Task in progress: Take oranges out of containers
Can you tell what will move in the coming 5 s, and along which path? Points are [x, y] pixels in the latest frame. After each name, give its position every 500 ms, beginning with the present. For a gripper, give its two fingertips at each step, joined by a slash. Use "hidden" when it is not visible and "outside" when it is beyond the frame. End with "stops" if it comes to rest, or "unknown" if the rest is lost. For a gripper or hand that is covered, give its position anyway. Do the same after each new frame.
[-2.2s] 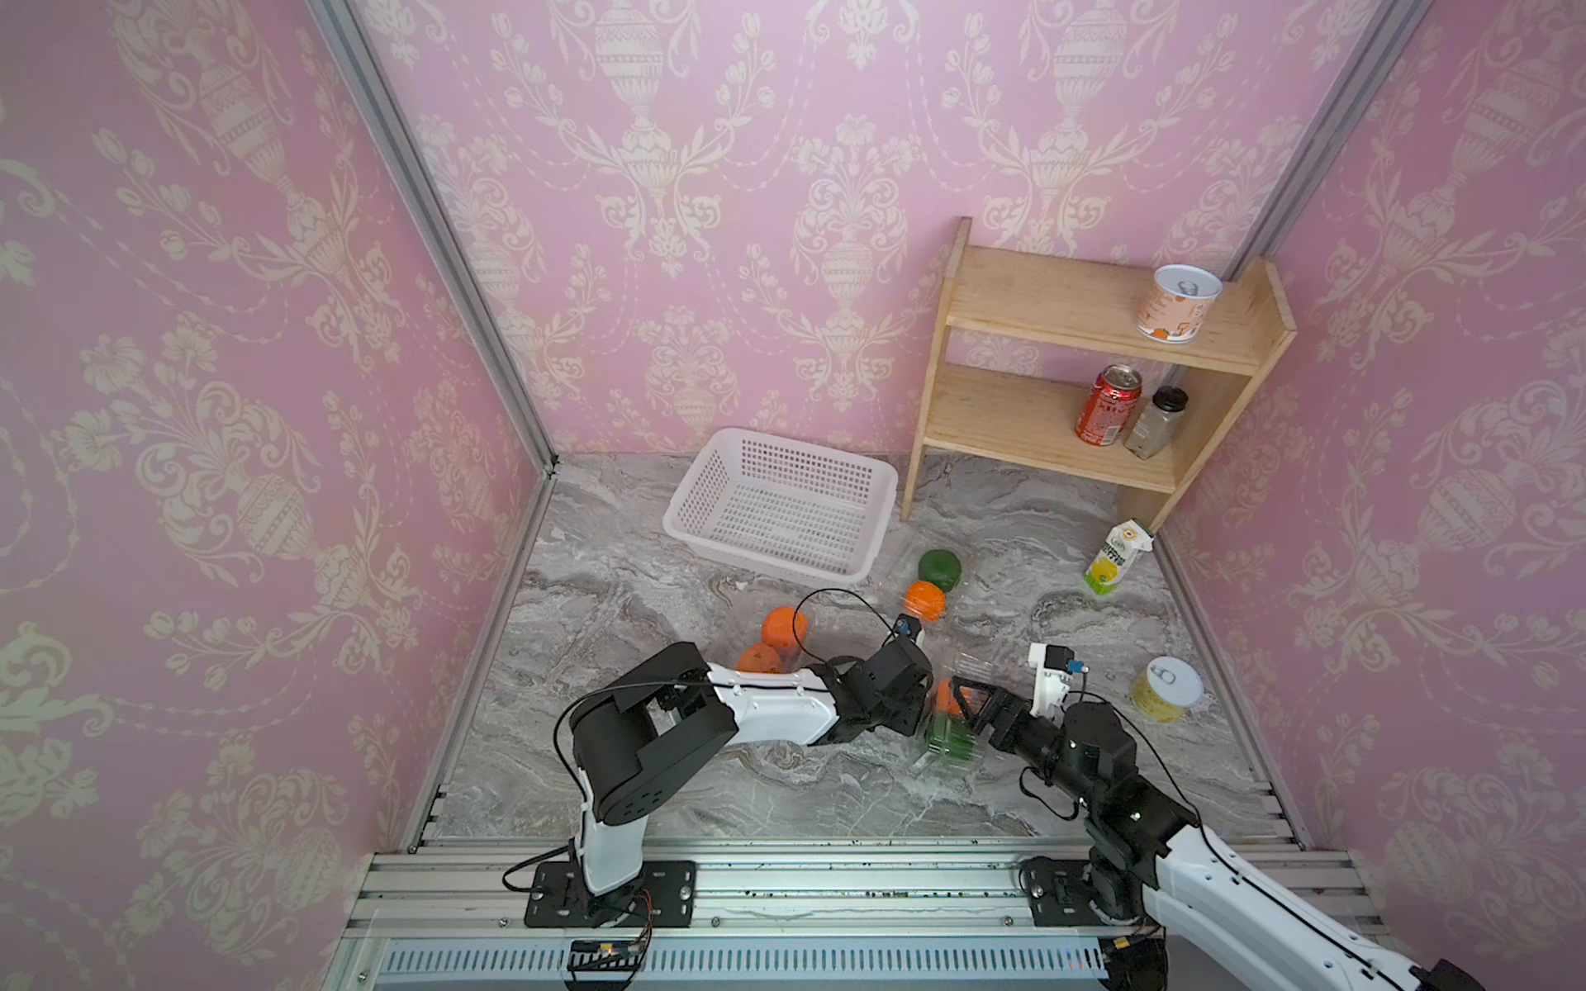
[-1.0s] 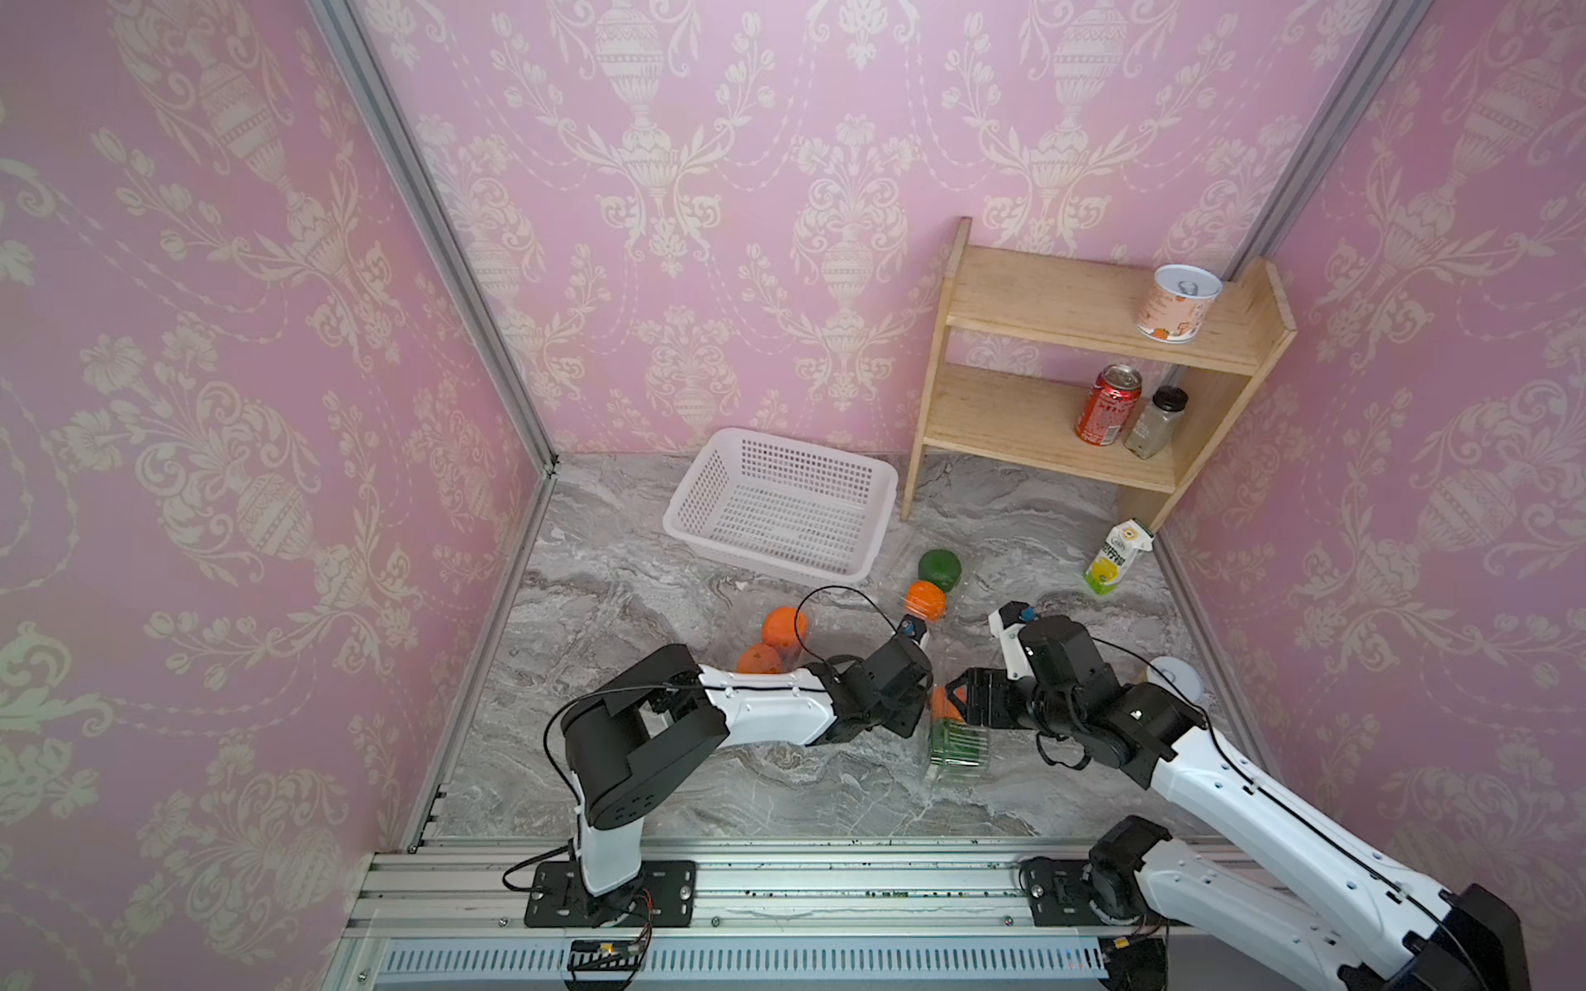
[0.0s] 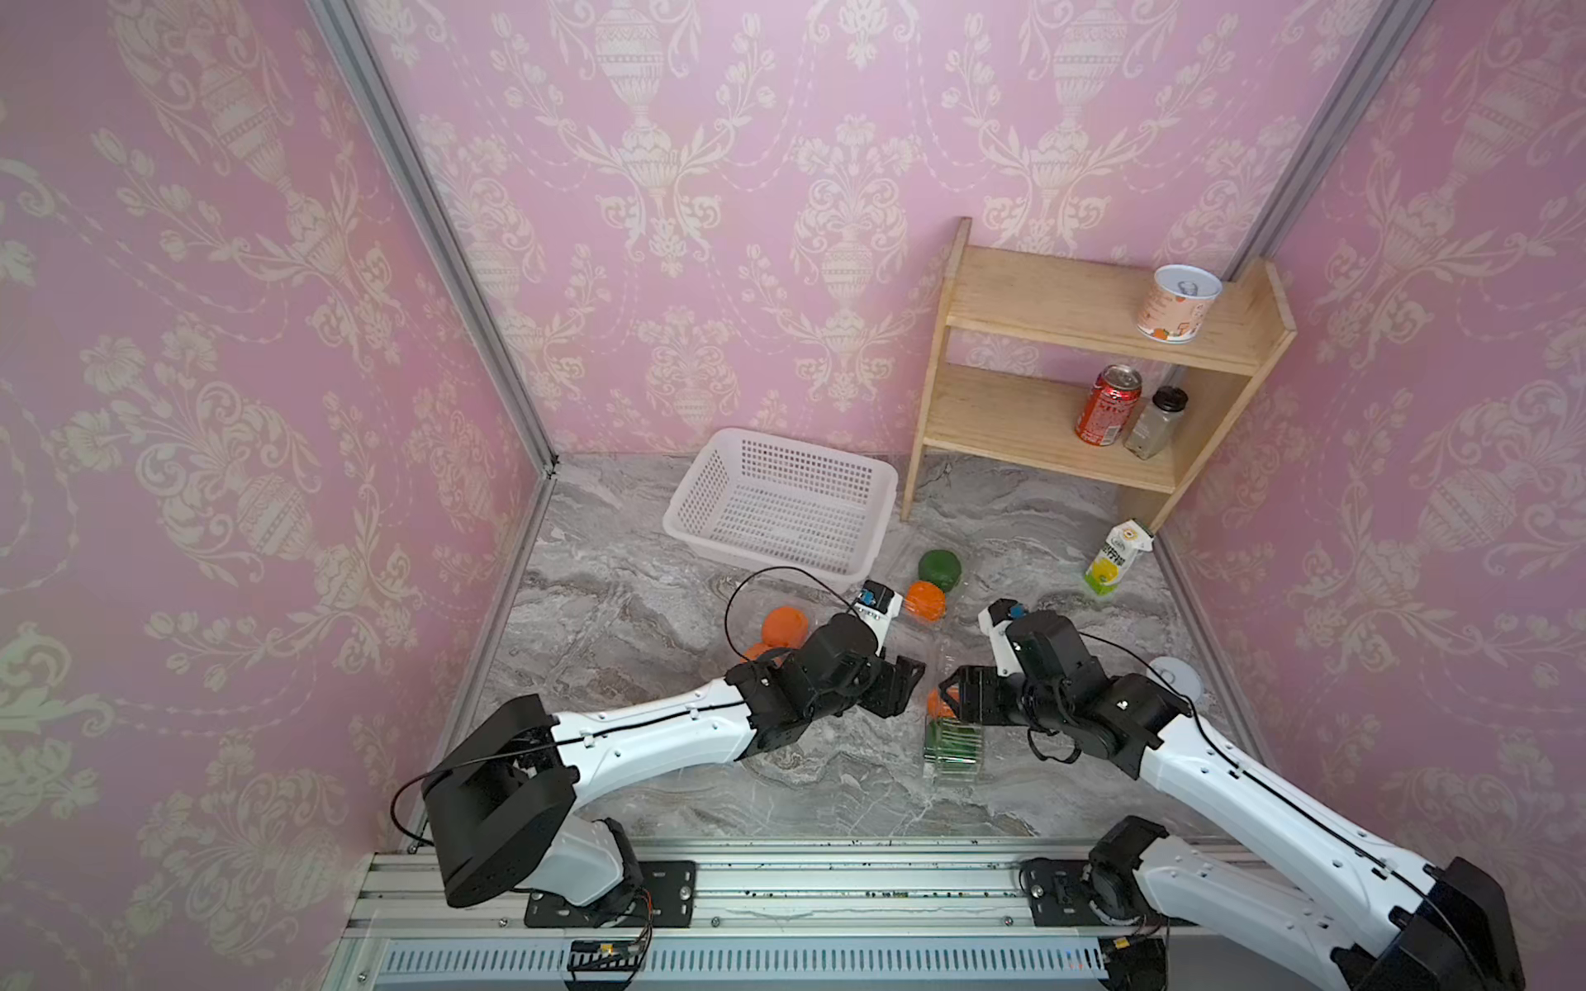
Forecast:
green citrus fruit: [954, 741] [954, 738] [954, 736] [948, 736] [941, 736] [939, 736] [937, 736] [933, 736] [928, 734] [924, 733] [914, 727]
clear plastic clamshell container: [952, 726] [952, 722] [952, 719] [949, 715] [943, 714] [941, 714] [939, 714] [937, 712] [927, 710] [910, 706] [904, 700]
robot's left gripper: [886, 653]/[923, 669] [901, 678]/[937, 693] [913, 678]/[940, 690] [924, 684]/[926, 685] [917, 680]/[918, 681] [912, 679]/[914, 680] [910, 678]/[912, 679] [908, 677]/[910, 678] [905, 673]/[906, 674] [883, 654]/[884, 655] [897, 651]/[899, 652]
robot's right gripper: [941, 689]/[980, 691] [940, 687]/[977, 688] [942, 687]/[978, 690] [942, 690]/[975, 694] [947, 693]/[979, 696] [948, 694]/[977, 698] [950, 695]/[975, 700] [953, 700]/[977, 705] [956, 703]/[979, 708] [967, 715]/[990, 721] [961, 711]/[997, 720]

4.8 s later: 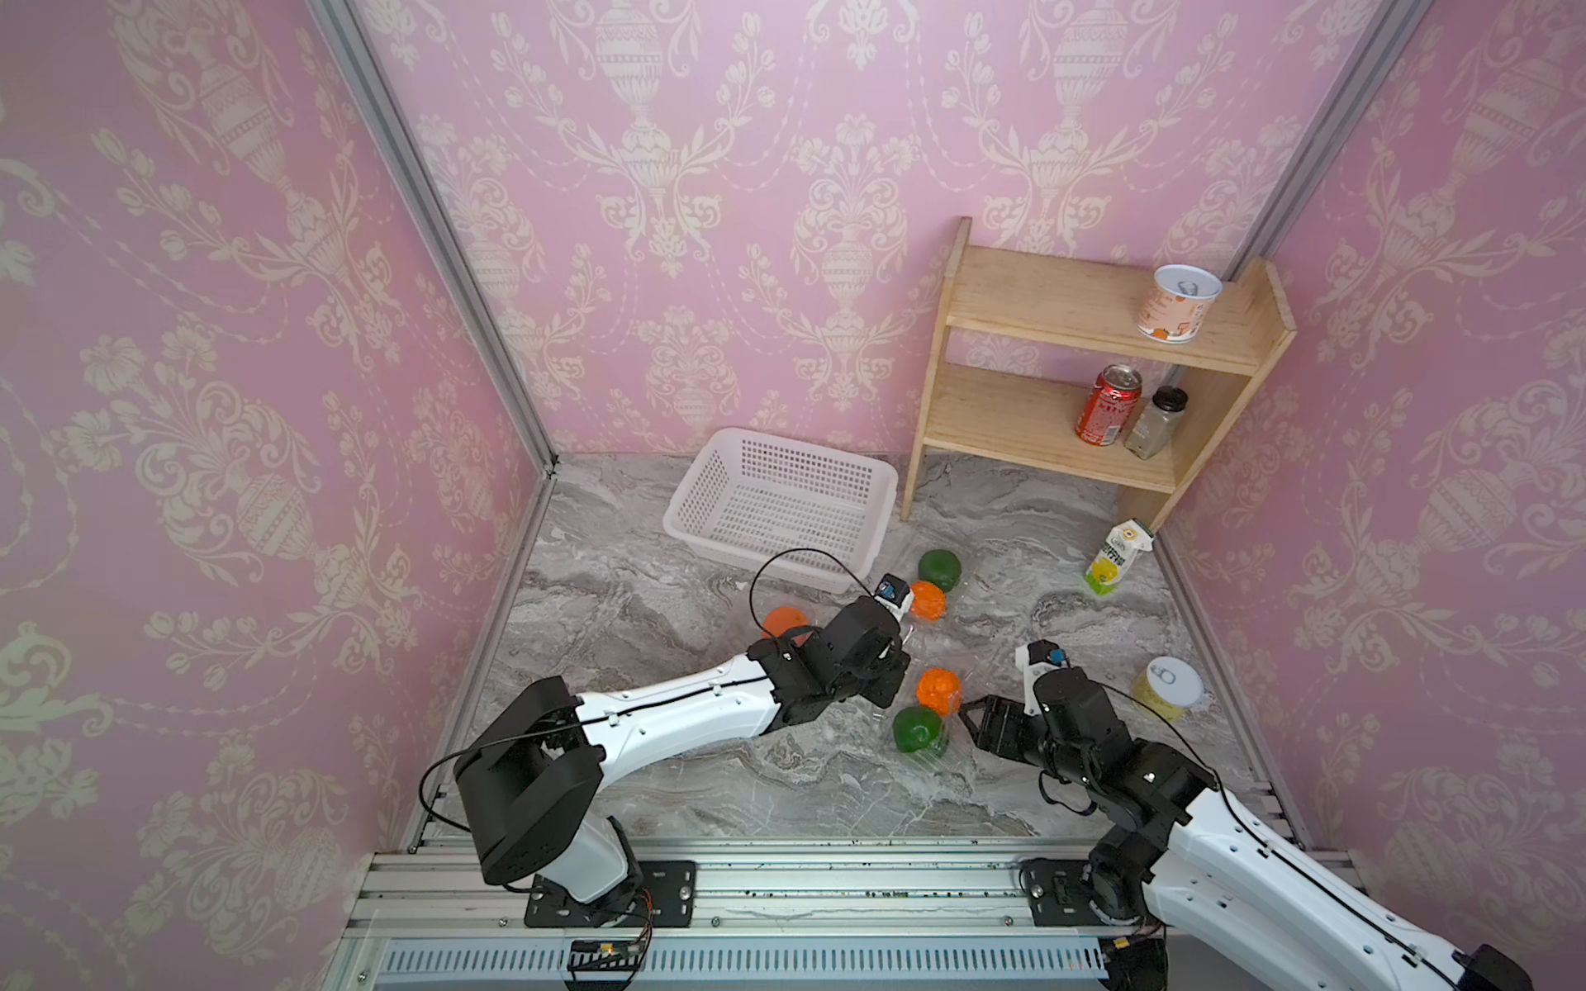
green citrus fruit: [917, 728] [909, 723] [901, 717] [900, 717] [899, 718] [895, 700] [891, 655] [863, 556] [806, 506] [731, 500] [731, 505]
robot's left gripper: [893, 653]/[894, 654] [904, 642]/[905, 644] [899, 627]/[905, 633] [839, 582]/[897, 631] [751, 601]/[818, 642] [728, 620]/[796, 658] [708, 629]/[777, 664] [699, 633]/[768, 665] [709, 632]/[778, 664] [717, 624]/[783, 658] [722, 627]/[788, 662]
robot's right gripper: [961, 712]/[995, 721] [958, 719]/[996, 728] [960, 697]/[1004, 702] [937, 689]/[977, 690] [888, 708]/[927, 698] [879, 716]/[918, 705] [878, 688]/[905, 682] [861, 509]/[887, 511] [816, 490]/[858, 490] [911, 593]/[956, 587] [903, 668]/[944, 660]

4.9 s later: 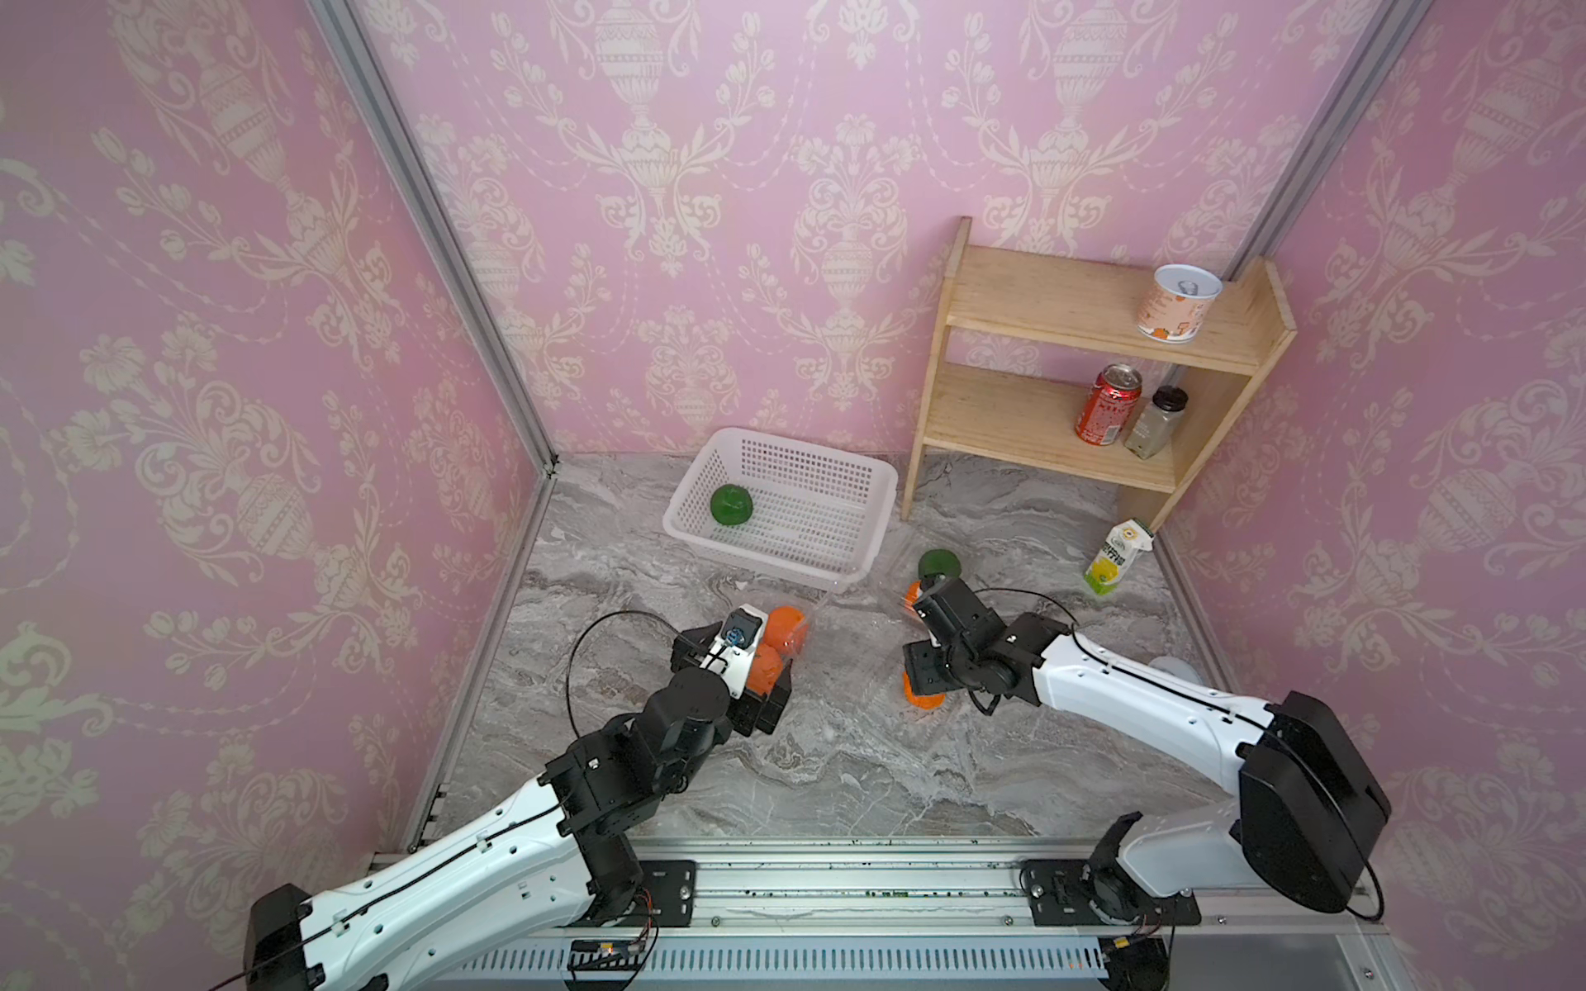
orange: [924, 686] [927, 689] [924, 679] [909, 629] [864, 516] [825, 530] [736, 535] stops
clear plastic clamshell container: [885, 684] [885, 684] [885, 684] [885, 684] [885, 684] [885, 684] [885, 684] [885, 684] [884, 684] [885, 681] [954, 634]
robot's left gripper: [724, 627]/[789, 662] [719, 626]/[786, 661] [718, 629]/[784, 664] [704, 631]/[772, 664] [692, 633]/[761, 662] [689, 634]/[758, 663] [692, 631]/[761, 659] [708, 637]/[774, 668] stops
robot's right gripper: [908, 667]/[949, 658] [900, 684]/[941, 674] [907, 680]/[934, 675] [889, 626]/[916, 624] [850, 492]/[876, 493] [816, 499]/[852, 499] [901, 588]/[942, 586] [945, 676]/[982, 679] [946, 669]/[966, 673] [954, 664]/[955, 664] [1037, 637]/[1038, 637]

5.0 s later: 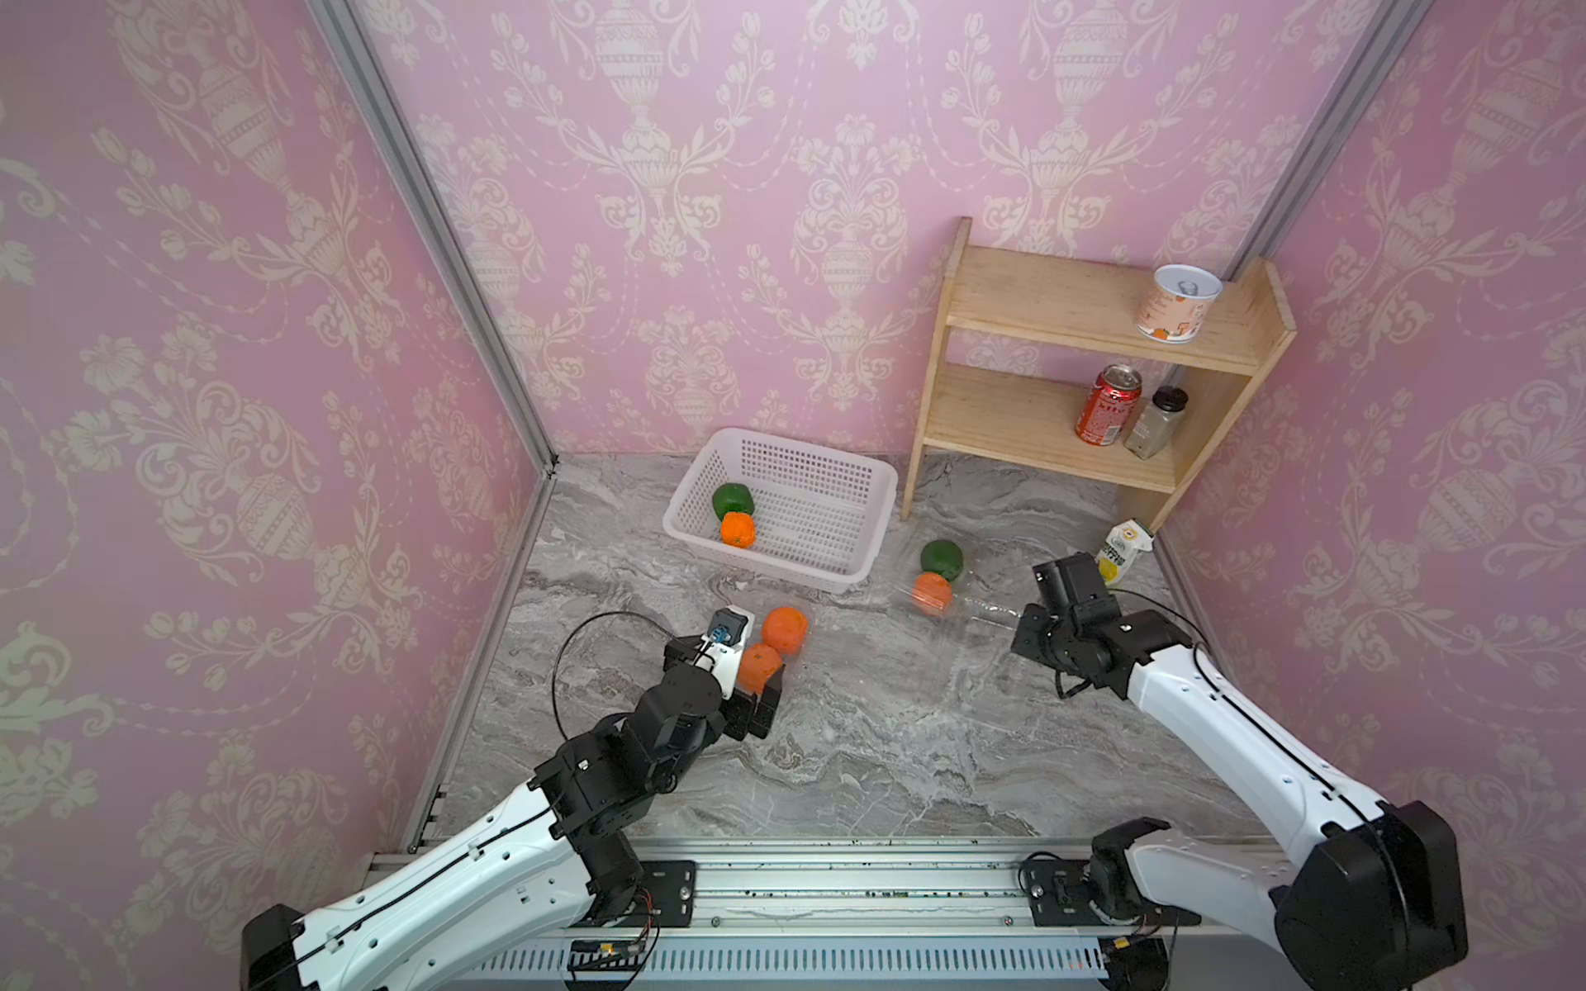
clear plastic clamshell container: [954, 634] [1034, 627] [1058, 624] stops
clear clamshell with two oranges: [773, 647] [773, 647] [773, 647] [773, 647] [773, 647] [773, 647] [773, 647] [786, 654] [795, 657] [805, 660] [811, 662]
robot's left gripper: [716, 637]/[782, 669] [724, 636]/[789, 668] [719, 636]/[783, 667] [697, 634]/[764, 658] [709, 648]/[770, 660] [741, 640]/[797, 652] [766, 649]/[819, 662] [800, 662]/[852, 680] [741, 634]/[800, 646] [743, 639]/[799, 651] [765, 643]/[820, 658]
robot's right gripper: [1037, 637]/[1038, 637] [1118, 632]/[1119, 633] [1112, 613]/[1153, 640] [976, 598]/[1017, 606] [867, 655]/[900, 658] [877, 678]/[910, 683] [892, 680]/[926, 685] [896, 671]/[930, 678] [883, 671]/[915, 677] [874, 671]/[906, 677] [870, 679]/[897, 687]

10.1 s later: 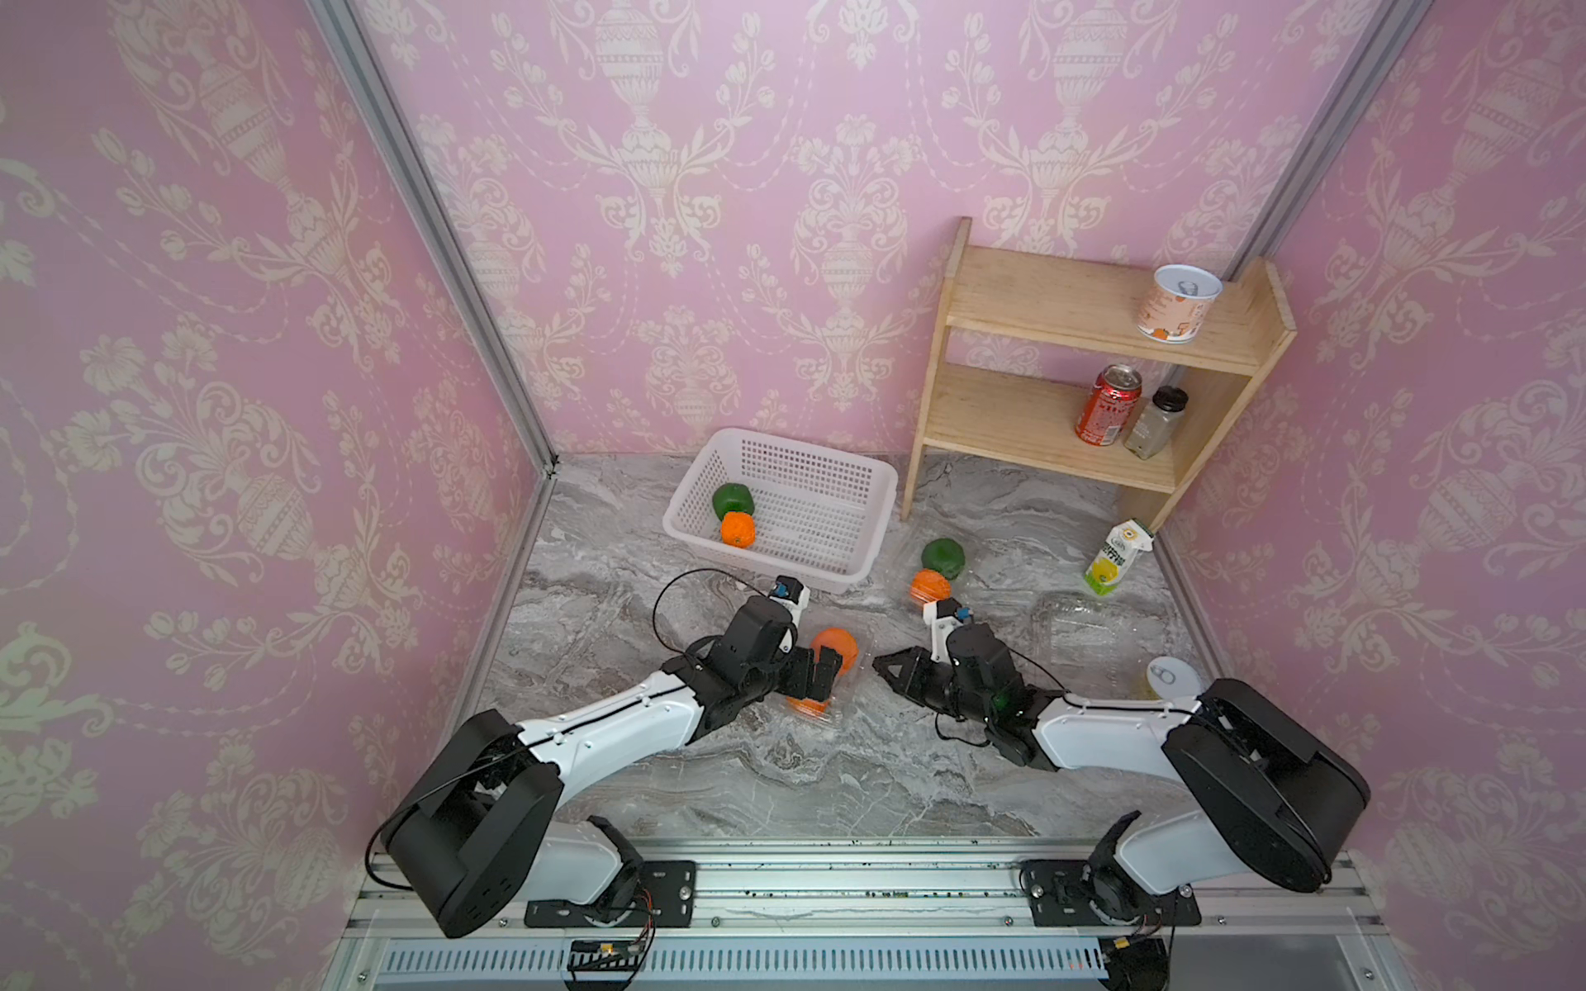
robot's left gripper: [785, 647]/[840, 662] [787, 647]/[843, 662] [788, 646]/[843, 661] [789, 645]/[845, 660] [792, 644]/[847, 659] [793, 643]/[848, 658] [793, 641]/[848, 656] [793, 639]/[849, 654] [796, 630]/[853, 646] [820, 627]/[860, 642] [832, 656]/[872, 673]

